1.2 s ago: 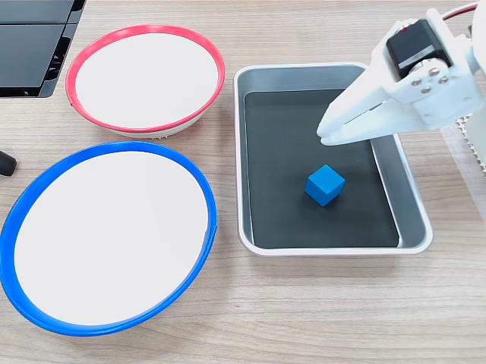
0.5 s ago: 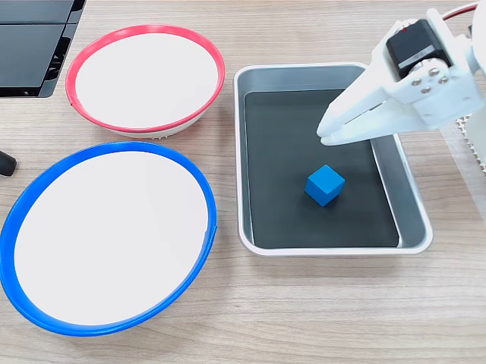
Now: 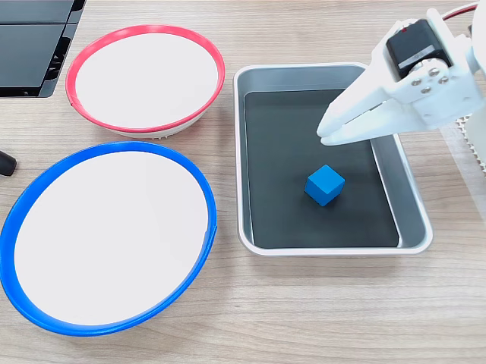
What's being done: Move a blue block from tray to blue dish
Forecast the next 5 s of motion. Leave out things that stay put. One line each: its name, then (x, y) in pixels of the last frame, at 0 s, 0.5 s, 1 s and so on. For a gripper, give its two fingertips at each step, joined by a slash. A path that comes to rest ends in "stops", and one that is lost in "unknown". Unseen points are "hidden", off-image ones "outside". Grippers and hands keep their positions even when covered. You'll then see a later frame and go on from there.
blue block: (324, 185) (324, 185) (324, 185) (324, 185) (323, 173) (248, 164) (126, 190) (108, 241) (104, 250) stops
white gripper: (319, 134)/(323, 142) (316, 144)/(333, 163) (313, 154)/(343, 183) (310, 165)/(354, 204) (307, 161)/(336, 192) (225, 161)/(255, 170) (98, 194)/(139, 177) (88, 246)/(118, 228) outside (300, 81)/(301, 93) (308, 105)/(311, 115)

